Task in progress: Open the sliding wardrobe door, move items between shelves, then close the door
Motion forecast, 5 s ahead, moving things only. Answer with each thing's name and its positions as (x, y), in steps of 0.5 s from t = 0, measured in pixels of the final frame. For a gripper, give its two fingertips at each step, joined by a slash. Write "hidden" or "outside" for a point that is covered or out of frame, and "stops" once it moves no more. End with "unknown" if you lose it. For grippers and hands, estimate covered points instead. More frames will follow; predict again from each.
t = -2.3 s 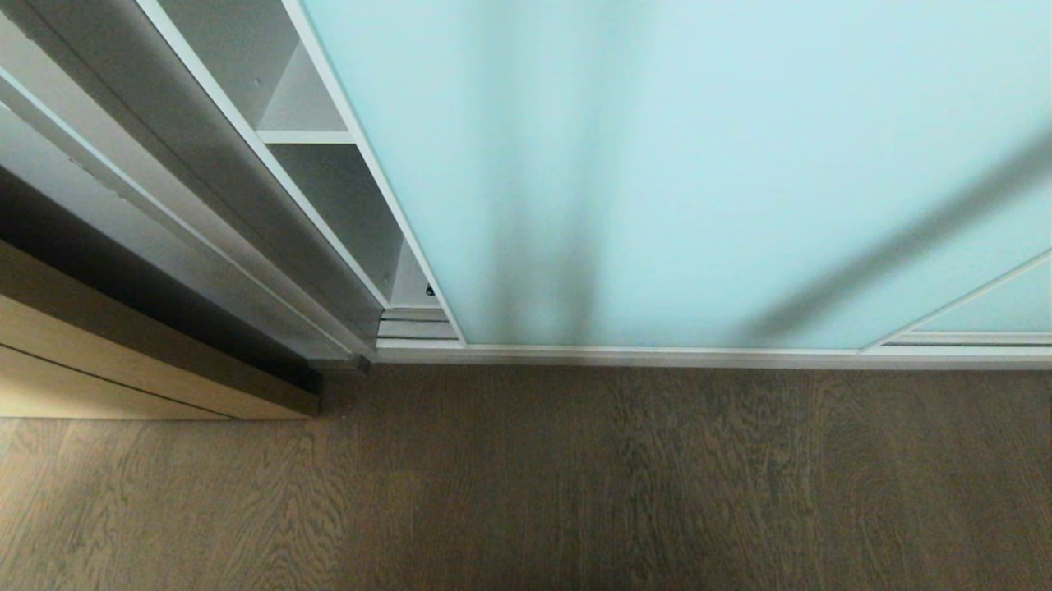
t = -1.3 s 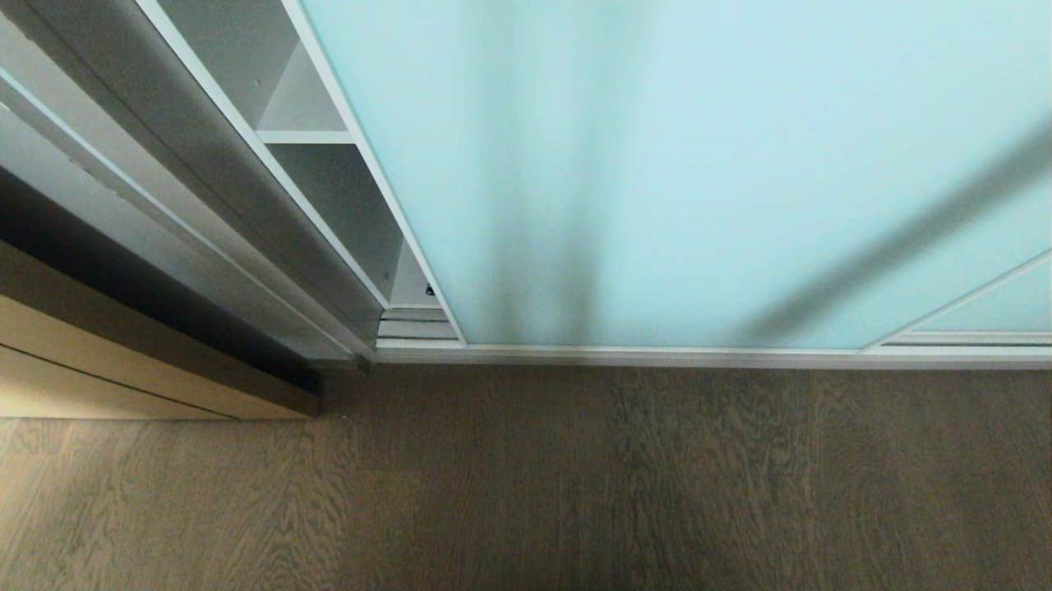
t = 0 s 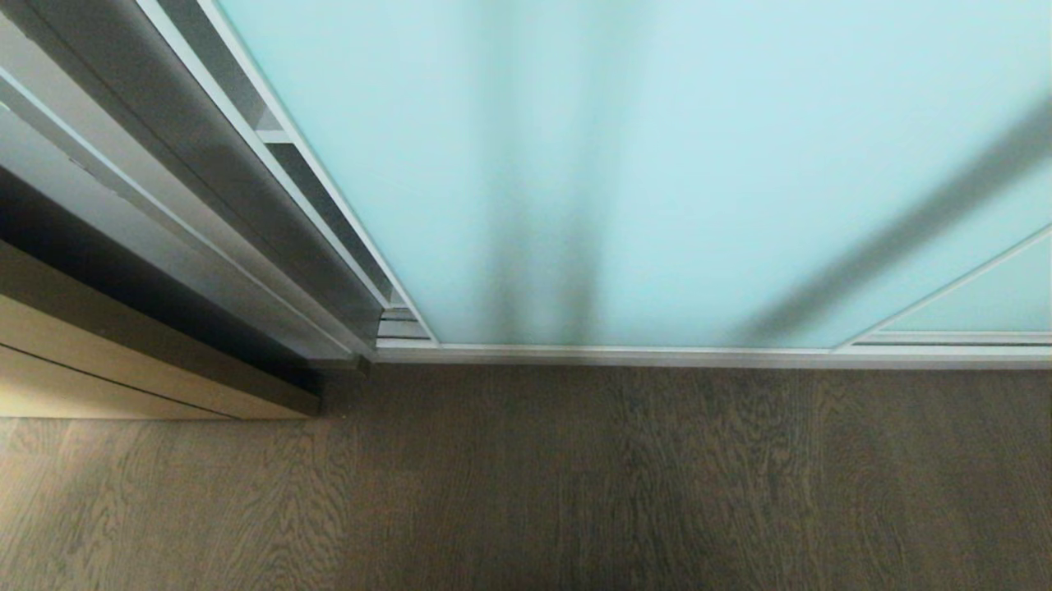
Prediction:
light blue sliding wardrobe door: (666, 156) (638, 153) (617, 151) (606, 149) stops

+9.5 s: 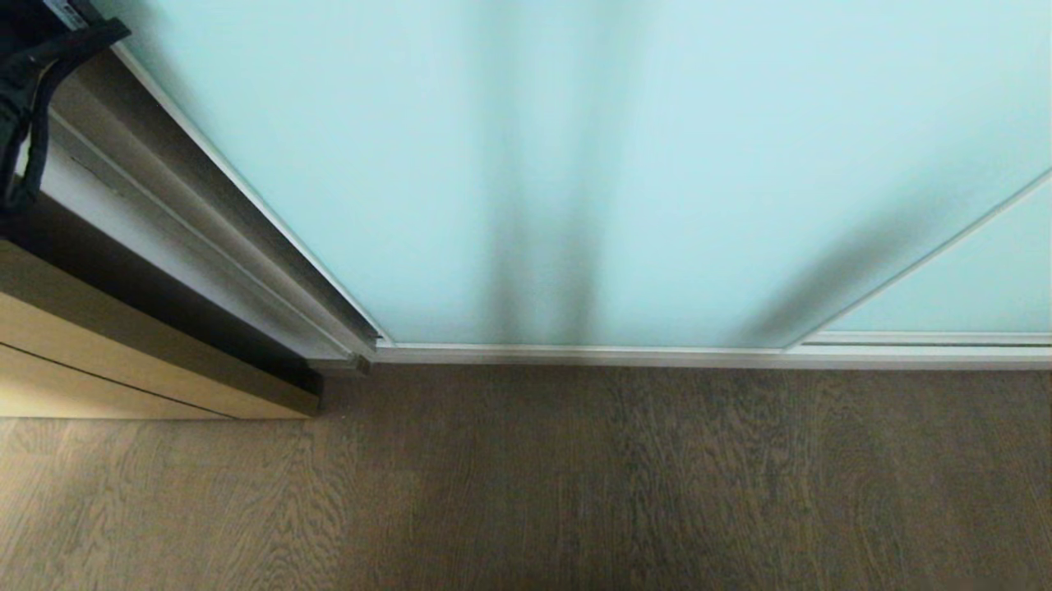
light blue sliding wardrobe door: (612, 151) (651, 155) (694, 160) (744, 165) (792, 171) (837, 178) (873, 187) (899, 199) (919, 213) (934, 226) (943, 236)
robot's left gripper: outside outside outside (413, 48)/(415, 48) outside outside outside outside outside outside outside

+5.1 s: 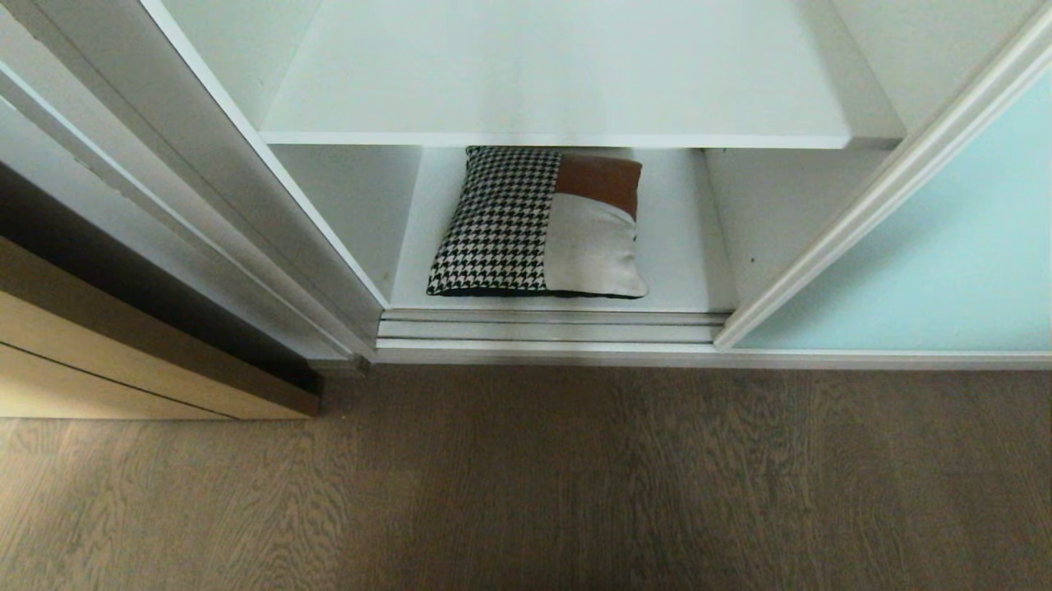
light blue sliding wardrobe door: (945, 238) (950, 241) (950, 244) (956, 298) (958, 327) stops
houndstooth patchwork pillow: (539, 222) (539, 222) (539, 223) (541, 258) (542, 277) stops
robot's left gripper: outside outside outside outside outside outside (140, 553)/(141, 552) (283, 477)/(284, 477) (341, 433)/(342, 433) (373, 406)/(373, 406) (389, 404)/(391, 404)

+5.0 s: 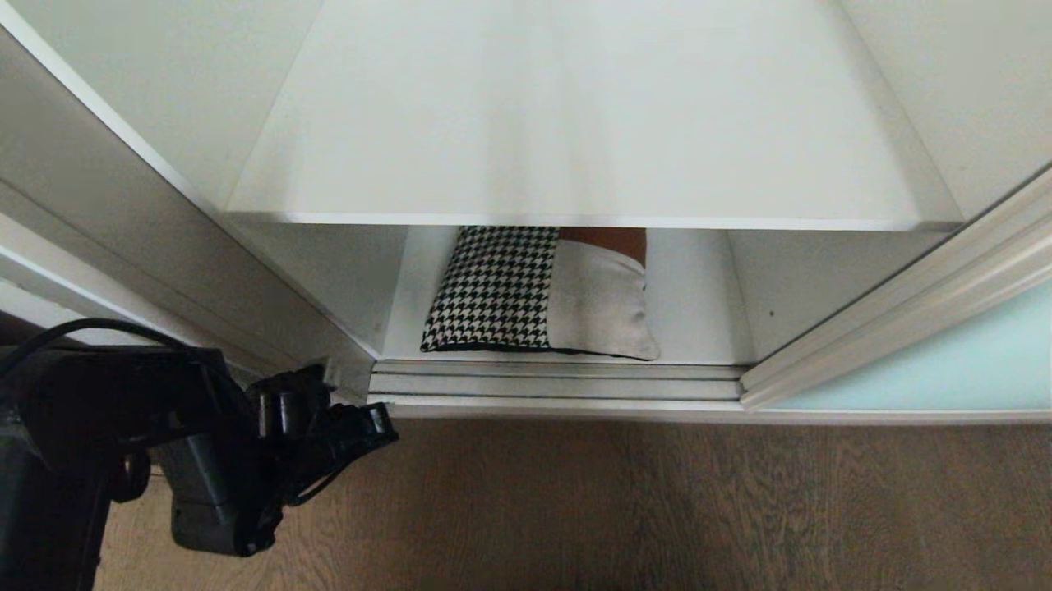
robot's left gripper: (389, 404)/(391, 404) (395, 378)/(424, 369) (408, 350)/(444, 336) (434, 349)/(471, 334) (427, 341)/(467, 330) (417, 345)/(458, 337) (415, 319)/(456, 311) (425, 319)/(459, 313) (441, 308)/(443, 308) (444, 330)/(447, 329) (438, 355)/(440, 354)

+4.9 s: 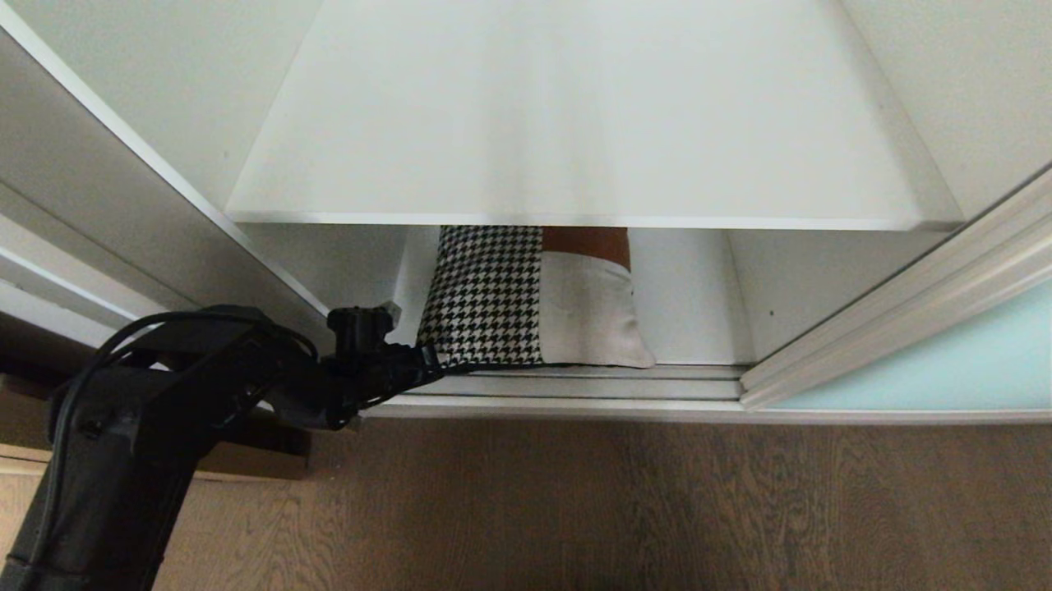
robot's left gripper: (439, 356)/(441, 355) (438, 351)/(440, 350) (449, 358)/(451, 357) (458, 365)/(460, 364) stops
robot's right gripper: outside outside outside outside outside outside outside (882, 540)/(882, 540) (793, 533)/(794, 533) (710, 501)/(711, 501) (660, 478)/(681, 486)

